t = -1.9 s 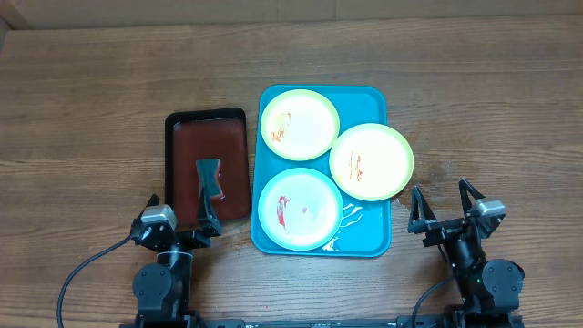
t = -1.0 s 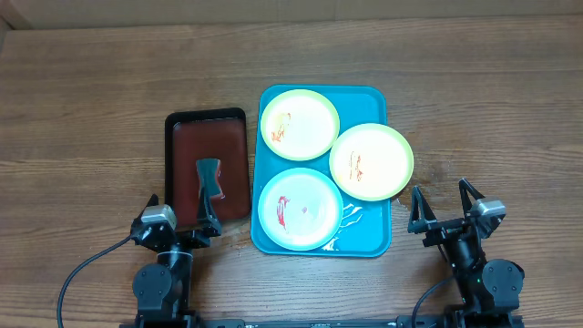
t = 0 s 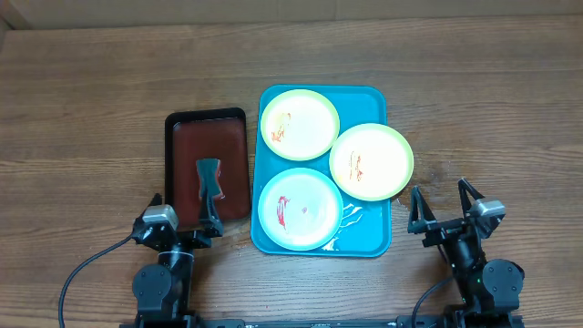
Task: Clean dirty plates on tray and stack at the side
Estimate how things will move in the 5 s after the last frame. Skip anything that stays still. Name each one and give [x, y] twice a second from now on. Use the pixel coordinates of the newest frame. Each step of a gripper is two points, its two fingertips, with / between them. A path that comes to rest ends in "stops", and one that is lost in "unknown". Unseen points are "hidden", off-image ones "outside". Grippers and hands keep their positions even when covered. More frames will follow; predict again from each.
light blue plate: [301, 209] [301, 209] [301, 209] [301, 209] [301, 209] [299, 197] [300, 195] stops
green and pink sponge: [210, 179] [210, 179] [210, 179] [210, 179] [210, 179] [210, 179] [210, 179] [209, 183] [224, 158] [256, 179] [282, 188]
robot's left gripper: [159, 196]/[204, 190] [161, 183]/[209, 181] [164, 140]/[214, 132] [187, 155]/[232, 149] [182, 158]/[228, 153] [181, 160]/[219, 153] [195, 175]/[218, 166] [209, 180]/[209, 180] [231, 150]/[231, 150] [313, 187]/[313, 187] [267, 181]/[267, 181]
robot's right gripper: [415, 189]/[460, 182] [410, 187]/[452, 178] [404, 141]/[446, 143] [347, 191]/[384, 194] [332, 214]/[350, 214] [339, 195]/[339, 195] [340, 194]/[341, 195] stops

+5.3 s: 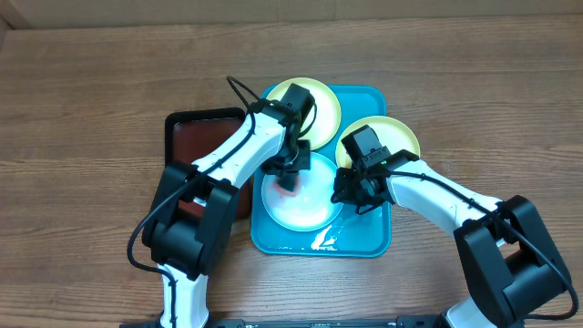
light blue plate: [302, 191] [303, 191] [303, 190] [304, 189] [304, 190] [304, 189] [305, 190] [305, 181] [261, 147] [228, 139] [228, 146]
green and pink sponge: [289, 179] [281, 185] [291, 185] [308, 188] [291, 196] [276, 190] [224, 173] [199, 174] [205, 182] hidden hidden
robot's left gripper: [295, 170]/[295, 170] [301, 199]/[302, 199] [277, 171]/[278, 171] [325, 190]/[325, 190] [291, 189]/[291, 189] [266, 182]/[266, 182] [212, 151]/[212, 151] [189, 177]/[209, 171] [141, 147]/[184, 124] [126, 148]/[172, 123] [123, 148]/[170, 123]
robot's right gripper: [344, 197]/[344, 197] [345, 198]/[345, 198] [344, 197]/[344, 198] [345, 198]/[345, 198] [346, 198]/[346, 198] [344, 197]/[344, 197] [347, 199]/[347, 199] [359, 198]/[359, 198] [301, 120]/[302, 120] [269, 136]/[269, 136] [269, 141]/[269, 141]

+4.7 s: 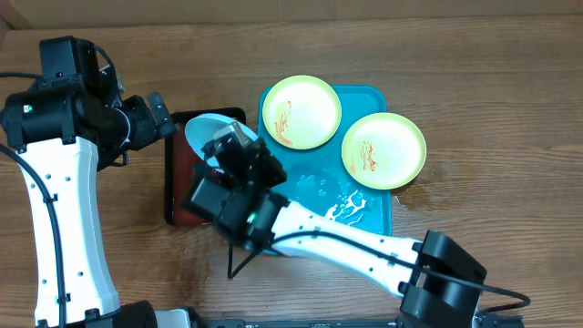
light blue plate: [225, 147] [230, 145] [261, 137] [425, 102] [465, 153] [443, 168] [438, 168] stops
yellow plate: [383, 151] [383, 151] [383, 151] [383, 151] [383, 151] [383, 151] [367, 159] [348, 170] [332, 178] [329, 182] [327, 185]
robot's left gripper: [124, 148]/[170, 123] [123, 148]/[170, 123] [123, 148]/[169, 123] [122, 148]/[169, 123] [122, 148]/[169, 123] [122, 148]/[169, 123] [122, 148]/[169, 123] [126, 142]/[171, 115] [167, 157]/[205, 143] [204, 179]/[228, 174] [207, 178]/[218, 175]
robot's right gripper: [268, 141]/[268, 141] [269, 140]/[270, 140] [289, 138]/[289, 138] [479, 116]/[479, 116] [501, 201]/[501, 202] [446, 178]/[467, 191] [413, 146]/[428, 153] [413, 163]/[413, 163] [372, 184]/[372, 184] [368, 194]/[369, 194] [369, 189]/[369, 189]

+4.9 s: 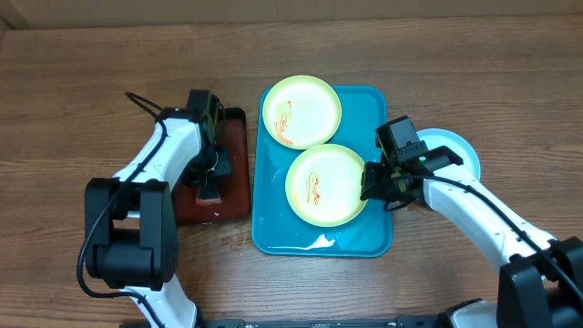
green and pink sponge: [208, 185] [218, 173] [229, 161] [298, 165] [303, 179] [312, 184] [319, 195] [326, 202] [339, 198] [312, 187] [257, 173]
robot's left gripper: [211, 181]/[213, 181] [204, 183]/[216, 180] [222, 169]/[222, 169] [301, 149]/[302, 149] [315, 184]/[315, 184] [309, 175]/[309, 175] [338, 196]/[338, 196] [290, 188]/[290, 188] [333, 173]/[333, 173] [326, 197]/[326, 197] [273, 154]/[273, 154]

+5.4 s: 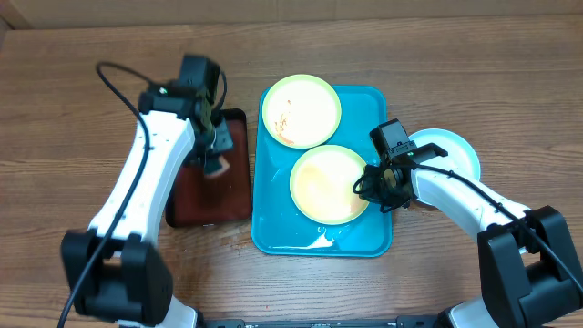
yellow plate: [331, 185] [329, 180] [255, 146] [221, 140] [225, 141] [239, 141] [256, 145] [359, 101] [414, 147] [437, 166] [437, 167]
green and pink sponge: [214, 161] [216, 189] [216, 187] hidden [216, 187] stops
robot's left gripper: [209, 154]/[209, 154] [186, 181]/[215, 172] [127, 136]/[167, 111] [125, 144]/[171, 118] [123, 144]/[170, 118] [123, 144]/[169, 118] [123, 144]/[169, 118] [123, 144]/[169, 118] [122, 142]/[169, 116] [122, 141]/[169, 116] [137, 135]/[187, 118]
robot's right gripper: [371, 198]/[372, 198] [368, 176]/[368, 176] [295, 118]/[295, 118] [262, 139]/[262, 139] [265, 140]/[265, 140] [265, 139]/[265, 139] [263, 153]/[263, 153] [410, 112]/[410, 112] [459, 186]/[467, 194] [390, 116]/[408, 119] [334, 112]/[356, 109]

